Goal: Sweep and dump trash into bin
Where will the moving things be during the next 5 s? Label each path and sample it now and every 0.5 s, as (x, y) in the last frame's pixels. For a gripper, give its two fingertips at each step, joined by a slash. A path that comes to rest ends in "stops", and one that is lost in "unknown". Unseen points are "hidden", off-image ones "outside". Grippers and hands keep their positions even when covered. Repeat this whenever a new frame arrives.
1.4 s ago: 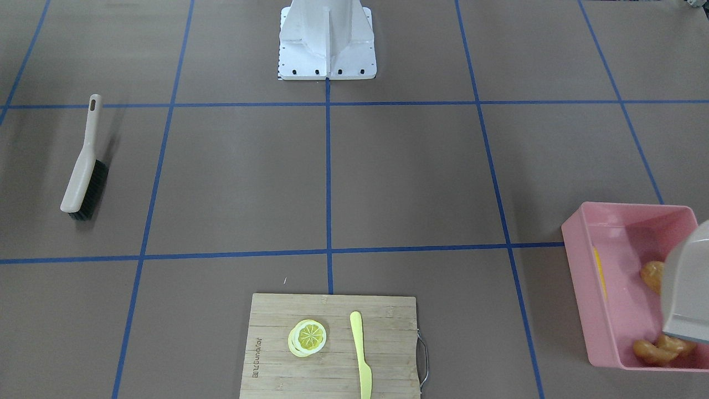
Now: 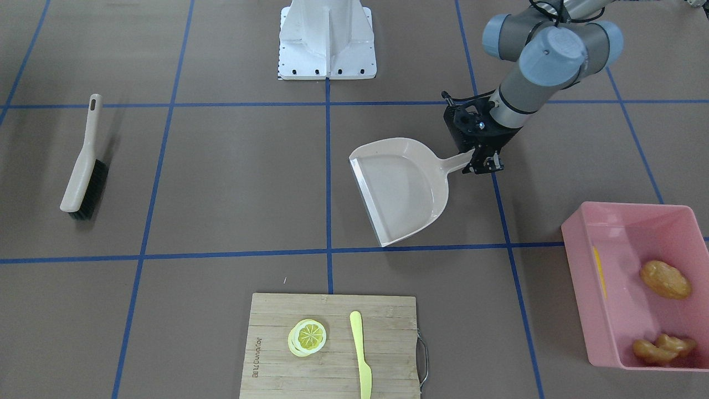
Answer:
white dustpan: (405, 187) (397, 179) (389, 171) (383, 165) stops
robot's left gripper: (462, 166)/(462, 166) (436, 159)/(436, 159) (432, 159)/(432, 159) (430, 163)/(429, 159) (440, 180)/(432, 146) (492, 197)/(460, 164) (600, 204)/(550, 188) (685, 176)/(642, 177) (704, 158)/(668, 164) outside outside

